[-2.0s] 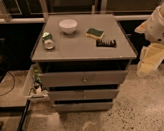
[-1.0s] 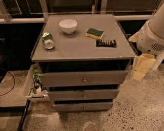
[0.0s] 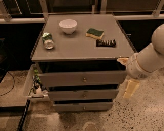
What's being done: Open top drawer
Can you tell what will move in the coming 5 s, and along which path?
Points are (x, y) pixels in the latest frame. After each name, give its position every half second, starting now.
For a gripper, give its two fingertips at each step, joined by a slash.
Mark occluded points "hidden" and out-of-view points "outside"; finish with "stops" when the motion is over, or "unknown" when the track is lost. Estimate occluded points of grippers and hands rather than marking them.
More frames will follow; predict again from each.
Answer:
robot gripper with yellow fingers: (117, 60)/(126, 97) (116, 58)/(126, 96) (116, 60)/(125, 97) (114, 65)/(121, 99) (112, 67)/(118, 97) (111, 66)/(114, 96) (108, 63)/(112, 93) (106, 63)/(111, 92) (104, 62)/(109, 90) (102, 63)/(109, 90) (102, 66)/(106, 86)

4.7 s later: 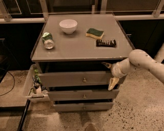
grey top drawer: (83, 69) (83, 69) (83, 69) (83, 70) (83, 71) (83, 71) (83, 72) (84, 75) stops
robot gripper with yellow fingers: (102, 63)/(109, 90) (101, 67)/(105, 85) (102, 70)/(104, 82) (102, 72)/(103, 81) (102, 72)/(103, 81) (102, 72)/(104, 82) (104, 73)/(106, 86) (107, 80)/(108, 86) (107, 81)/(109, 87) (107, 80)/(110, 92) (107, 79)/(112, 96)

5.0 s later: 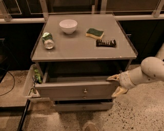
grey top drawer: (84, 76) (84, 76) (84, 77) (84, 79) (84, 80) (84, 80) (84, 80) (84, 80) (84, 82) (84, 83) (84, 85)
robot gripper with yellow fingers: (107, 79)/(112, 96) (106, 76)/(115, 102) (106, 78)/(114, 102) (106, 82)/(111, 99) (107, 85)/(109, 96) (106, 84)/(108, 96) (108, 83)/(115, 104) (113, 85)/(121, 111) (115, 88)/(119, 105) (116, 90)/(118, 100) (116, 91)/(119, 101)

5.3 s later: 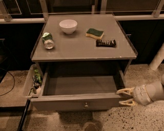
grey top drawer: (84, 86) (84, 86) (84, 86) (84, 86) (84, 86) (84, 88) (85, 91) stops
robot gripper with yellow fingers: (117, 93)/(119, 103) (116, 86)/(128, 115) (115, 83)/(129, 118) (111, 85)/(126, 118) (109, 89)/(120, 115) (111, 94)/(116, 109) (116, 97)/(118, 109) (116, 97)/(118, 109) (116, 97)/(118, 109) (117, 94)/(123, 116) (116, 83)/(131, 119)

